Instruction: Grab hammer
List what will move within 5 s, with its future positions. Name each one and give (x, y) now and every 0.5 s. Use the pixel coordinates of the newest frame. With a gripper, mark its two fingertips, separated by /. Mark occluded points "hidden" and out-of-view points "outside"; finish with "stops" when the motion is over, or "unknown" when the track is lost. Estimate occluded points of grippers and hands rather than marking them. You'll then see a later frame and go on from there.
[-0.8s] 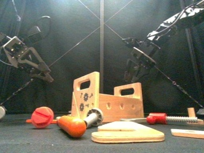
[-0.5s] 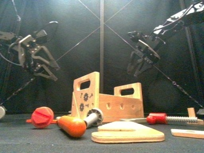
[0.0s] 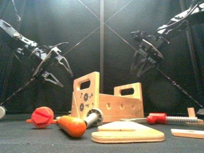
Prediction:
left gripper: (63, 86)/(72, 76) (67, 88)/(76, 77) (71, 89)/(80, 77) (72, 87)/(82, 77) (74, 84)/(83, 75) (76, 75)/(85, 67) (75, 65)/(84, 58) (66, 80)/(79, 75) (61, 103)/(77, 98) (66, 114)/(80, 110) (68, 114)/(80, 111)
right gripper: (131, 73)/(138, 76) (131, 75)/(139, 78) (132, 76)/(139, 79) (131, 77)/(139, 80) (131, 78)/(139, 81) (132, 79)/(139, 82) (131, 80)/(139, 82) (130, 81)/(138, 83) (129, 82)/(137, 85) stops

